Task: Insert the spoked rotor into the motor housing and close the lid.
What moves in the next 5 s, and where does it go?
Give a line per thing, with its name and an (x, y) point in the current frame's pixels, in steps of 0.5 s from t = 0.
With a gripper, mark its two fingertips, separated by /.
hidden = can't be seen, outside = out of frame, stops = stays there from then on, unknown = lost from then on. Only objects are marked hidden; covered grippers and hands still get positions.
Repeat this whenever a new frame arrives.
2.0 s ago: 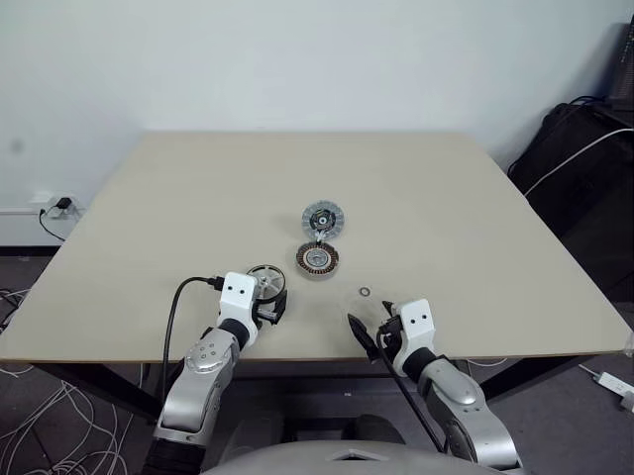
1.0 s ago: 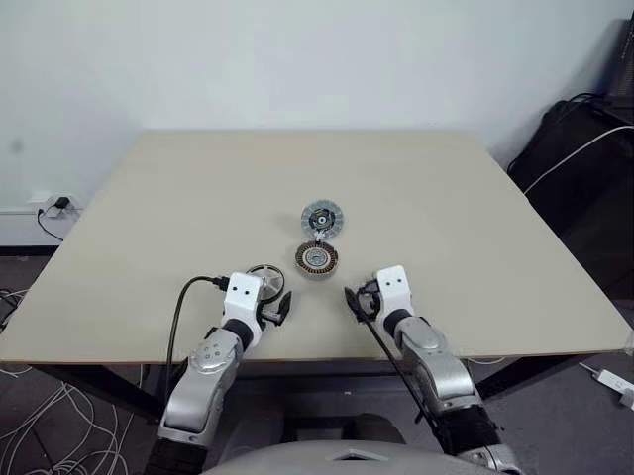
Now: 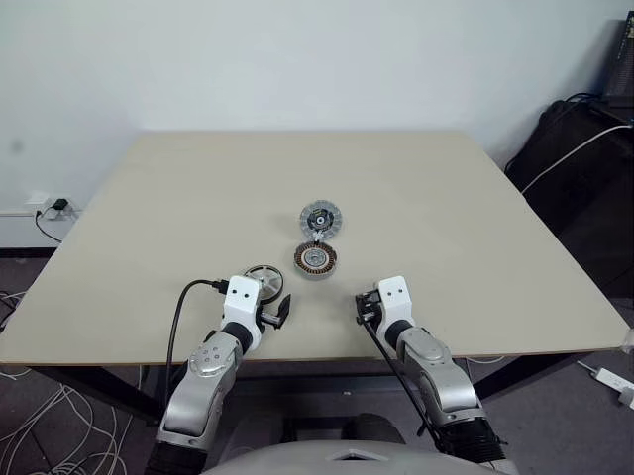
right gripper: (359, 297)/(366, 294) (317, 257)/(324, 254) (306, 258)/(312, 255) stops

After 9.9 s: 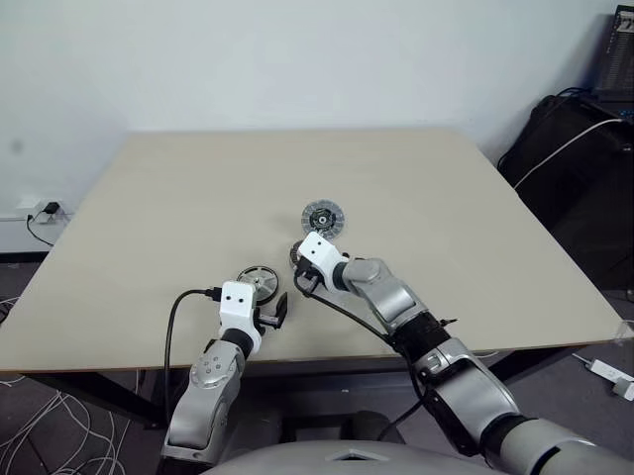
motor housing with copper coils: (311, 257) (327, 276) stops
round motor lid with circuit board: (323, 220) (327, 235) stops
right gripper: (307, 259)/(314, 254) (328, 282)/(334, 276) (331, 279)/(338, 273) (327, 276)/(334, 271) stops

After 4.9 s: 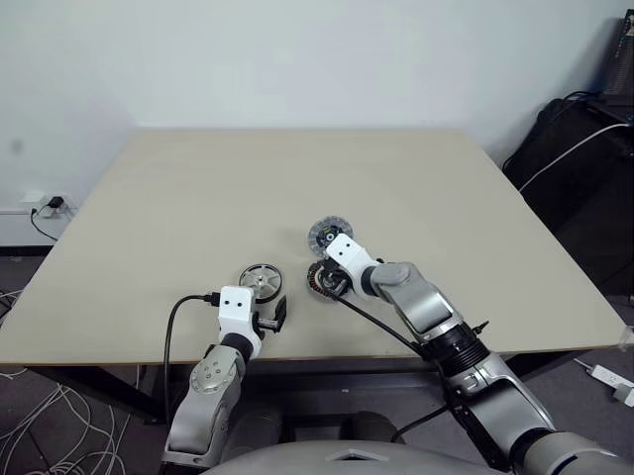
left gripper: (242, 292)/(286, 296) (242, 292)/(286, 296) (242, 292)/(286, 296) (242, 292)/(287, 296) (243, 292)/(287, 296) (243, 291)/(288, 295) (243, 290)/(288, 294) (243, 290)/(287, 294) (237, 288)/(282, 290) (214, 288)/(257, 282) (226, 287)/(256, 277)
right gripper: (325, 274)/(332, 270) (324, 271)/(330, 267) (323, 273)/(330, 269) (325, 271)/(332, 267) (328, 273)/(335, 269) (329, 276)/(336, 272) (327, 276)/(334, 272) (324, 277)/(331, 273) (328, 271)/(335, 267) (341, 277)/(348, 274) (348, 284)/(355, 280)

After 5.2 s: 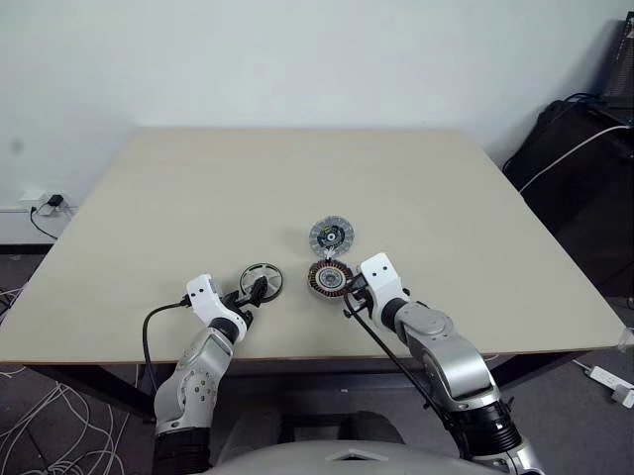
spoked rotor: (262, 283) (267, 278) (255, 252) (323, 254) (330, 272) (333, 276) (336, 268) (352, 280) (350, 277) stops
left gripper: (243, 287)/(265, 276) (266, 295)/(269, 291) (253, 271)/(257, 266) (316, 272)/(320, 267) (323, 288)/(326, 284) (326, 292)/(329, 288) (329, 283)/(332, 279) (343, 284)/(345, 278) (321, 280)/(326, 277) (293, 278)/(300, 280) (274, 280)/(283, 277)
right gripper: (349, 284)/(356, 280) (349, 284)/(356, 280) (353, 286)/(360, 282) (369, 316)/(376, 312) (374, 317)/(381, 313) (374, 316)/(381, 312) (374, 315)/(381, 311) (374, 314)/(381, 310) (375, 309)/(384, 303) (375, 302)/(388, 294) (362, 291)/(380, 280)

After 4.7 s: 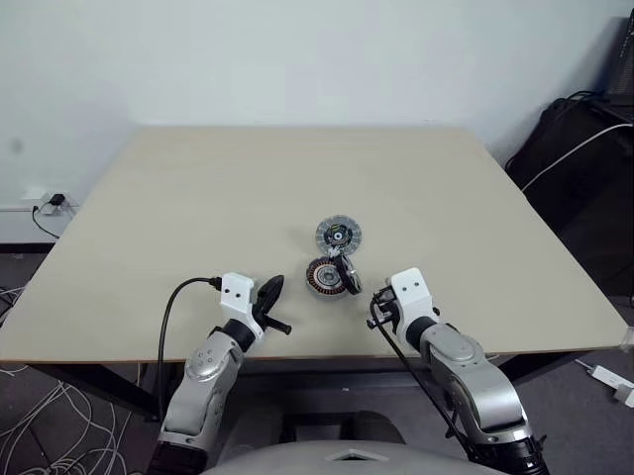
spoked rotor: (347, 273) (347, 273) (346, 273) (344, 272) (346, 270) (351, 266) (357, 262) (339, 264) (334, 269) (332, 270) (331, 274)
right gripper: (374, 296)/(391, 285) (353, 287)/(373, 276) (342, 281)/(359, 272) (342, 278)/(353, 273) (344, 276)/(352, 271) (349, 274)/(357, 269) (354, 272)/(362, 267) (338, 278)/(345, 274) (331, 284)/(337, 279) (330, 283)/(338, 275) (332, 287)/(344, 274)

